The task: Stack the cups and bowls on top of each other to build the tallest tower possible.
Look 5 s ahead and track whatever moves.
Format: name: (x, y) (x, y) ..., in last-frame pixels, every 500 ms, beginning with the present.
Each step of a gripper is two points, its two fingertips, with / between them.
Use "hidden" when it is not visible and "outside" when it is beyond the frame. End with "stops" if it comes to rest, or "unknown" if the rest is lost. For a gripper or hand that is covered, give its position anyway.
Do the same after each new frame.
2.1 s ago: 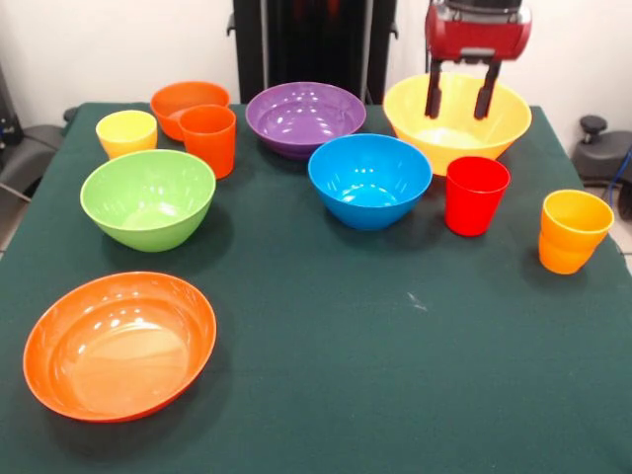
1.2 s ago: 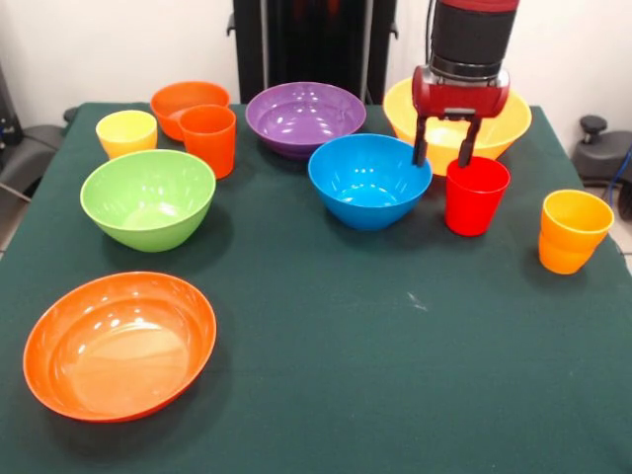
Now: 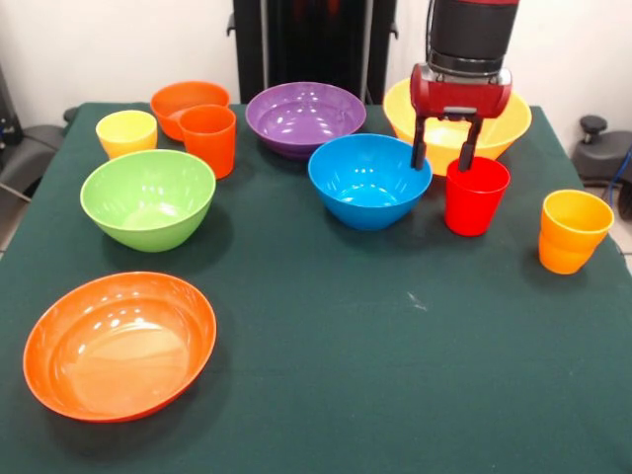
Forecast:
gripper: (461, 170)/(427, 169) (450, 149)/(413, 147) (375, 158)/(338, 153) (328, 166)/(292, 161) (312, 168)/(276, 163) (308, 172)/(272, 169) (319, 183)/(282, 181) (326, 193)/(291, 192) (333, 197)/(298, 196) (334, 197)/(299, 197) (320, 167)/(283, 167)

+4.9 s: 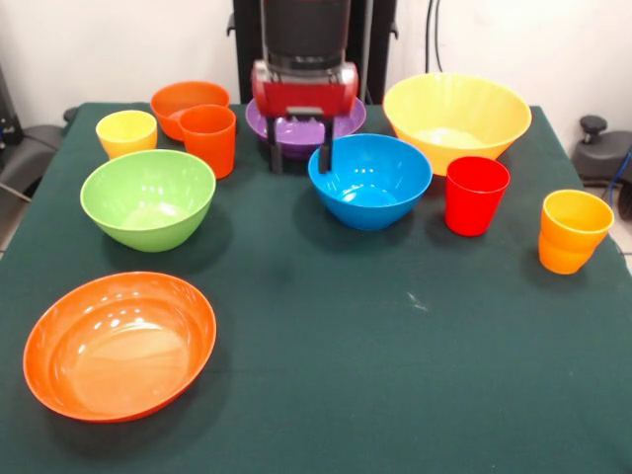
gripper: (320, 167)/(283, 167) (295, 123)/(258, 121) (300, 117)/(264, 115) (307, 117)/(271, 115) (307, 117)/(271, 115) (308, 113)/(272, 112) (313, 109)/(277, 108) (306, 109)/(271, 109) (292, 109)/(256, 108) (292, 109)/(256, 108) (281, 111)/(246, 110)

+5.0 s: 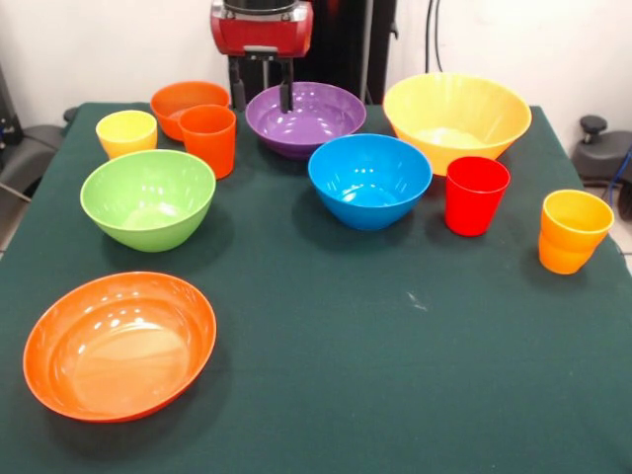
gripper: (284, 111)/(249, 110) (253, 108)/(219, 106) (236, 106)/(202, 104) (242, 111)/(209, 108) (254, 118)/(222, 117) (264, 123)/(232, 122) (270, 128)/(239, 128) (257, 129)/(227, 127) (243, 129)/(214, 125) (248, 129)/(220, 126) (242, 135)/(214, 132)

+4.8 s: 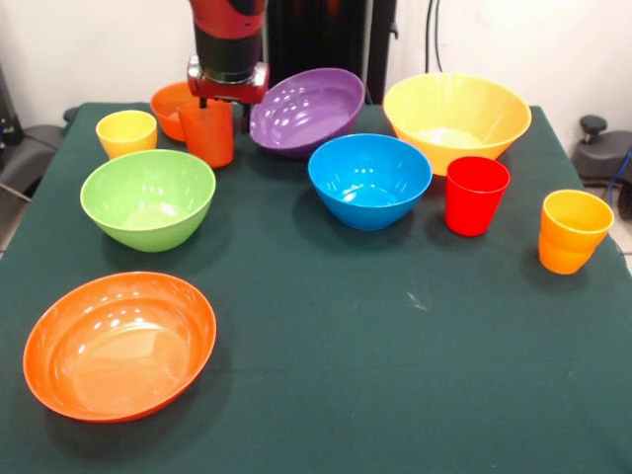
orange cup: (207, 132) (208, 131) (207, 131) (203, 132) (195, 137) (192, 139) (192, 139) (184, 134) (187, 135) (203, 126) (211, 116)
purple bowl: (306, 113) (315, 118) (321, 121) stops
gripper: (244, 133)/(216, 130) (245, 139)/(217, 136) (241, 141)/(213, 138) (238, 141)/(210, 137) (232, 140)/(204, 136) (226, 138)/(197, 134) (226, 138)/(197, 134) (212, 136)/(212, 136) (218, 138)/(218, 138) (235, 130)/(235, 130) (242, 117)/(242, 117)

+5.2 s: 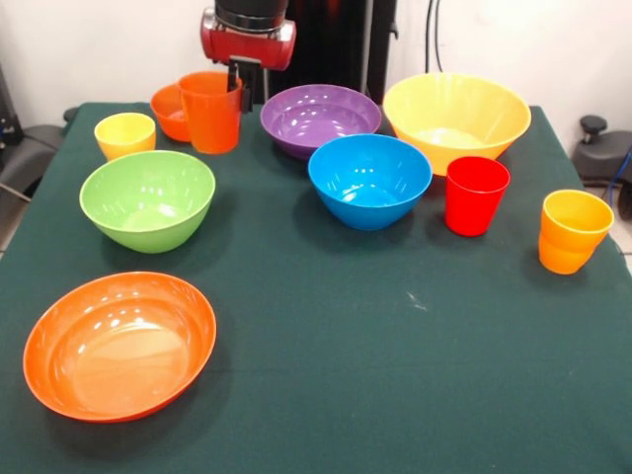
orange cup: (211, 112) (208, 106) (207, 111) (199, 119) (198, 143) (192, 172) (185, 188) (178, 192) (172, 193) stops
green bowl: (147, 200) (147, 200) (147, 200) (147, 200) (147, 200) (159, 192) (169, 187) (171, 191) stops
gripper: (244, 112)/(244, 112) (241, 106)/(241, 106) (239, 111)/(239, 111) (232, 117)/(232, 117) (232, 142)/(232, 142) (227, 176)/(227, 176) (218, 190)/(218, 190) (212, 195)/(212, 195) (206, 200)/(206, 200) stops

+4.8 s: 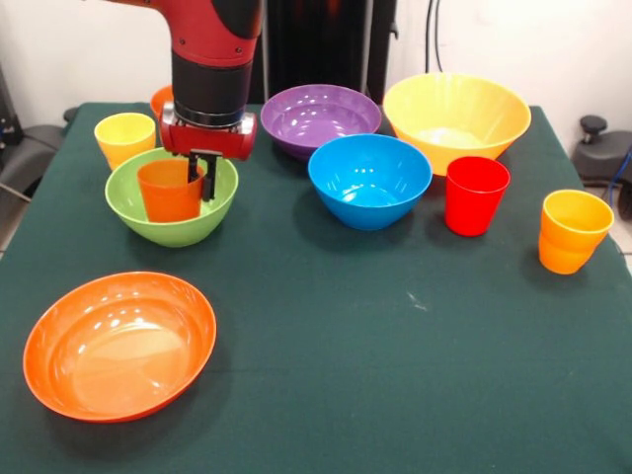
orange cup: (171, 195) (173, 191) (174, 191) (174, 191) (178, 182) (180, 179) stops
gripper: (205, 199)/(205, 199) (208, 193)/(208, 193) (208, 193)/(208, 193) (208, 193)/(208, 193) (211, 184)/(211, 184) (213, 179)/(213, 179) (219, 179)/(207, 178) (228, 180)/(196, 177) (220, 176)/(186, 172) (209, 163)/(175, 158) (223, 145)/(188, 141)

